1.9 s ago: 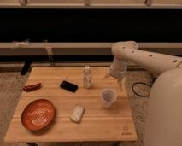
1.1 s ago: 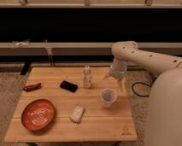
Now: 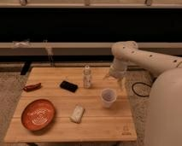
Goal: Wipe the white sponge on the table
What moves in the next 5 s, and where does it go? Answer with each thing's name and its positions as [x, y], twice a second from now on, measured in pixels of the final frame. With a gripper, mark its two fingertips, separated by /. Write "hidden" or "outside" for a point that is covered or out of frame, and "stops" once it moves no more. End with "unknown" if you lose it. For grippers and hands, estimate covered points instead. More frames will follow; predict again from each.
robot's right gripper: [120, 91]/[103, 81] [120, 91]/[103, 81] [116, 92]/[97, 83] [103, 101]/[82, 95] [93, 110]/[70, 106] [93, 109]/[73, 105] [90, 109]/[71, 105] [88, 111]/[69, 107] [87, 113]/[68, 109] [84, 114]/[70, 111] [80, 110]/[77, 110]

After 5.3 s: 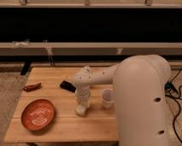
white sponge: [82, 108] [83, 107] [83, 107] [83, 107] [83, 107] [84, 107] [85, 107] [85, 106] [82, 107] [80, 112] [80, 116]
robot's right gripper: [82, 106]/[81, 105] [86, 106]/[80, 103] [91, 108]/[75, 102] [92, 108]/[75, 101] [92, 108]/[76, 101] [89, 107]/[79, 103] [84, 105]/[83, 104] [85, 102]/[84, 102] [80, 103]/[79, 103] [74, 110]/[73, 109] [79, 113]/[78, 113]

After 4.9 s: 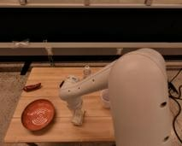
white sponge: [78, 117] [86, 112] [88, 107] [80, 107] [75, 113] [76, 117] [83, 115] [88, 109] [82, 109] [78, 111] [76, 116]
robot's right gripper: [77, 113]/[75, 113] [86, 108]/[85, 108] [87, 104]/[86, 104] [79, 105]/[78, 104] [73, 110]/[72, 110] [73, 114]/[72, 114] [81, 113]/[80, 113] [87, 106]/[86, 106] [81, 106]/[80, 106] [74, 108]/[73, 108] [71, 113]/[70, 114]

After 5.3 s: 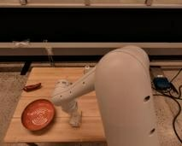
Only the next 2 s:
white sponge: [75, 118] [82, 114] [86, 112] [83, 111] [80, 110]
robot's right gripper: [74, 115]/[72, 115] [82, 112]/[81, 112] [90, 108]/[82, 106] [91, 109]/[73, 105] [88, 109]/[69, 106]

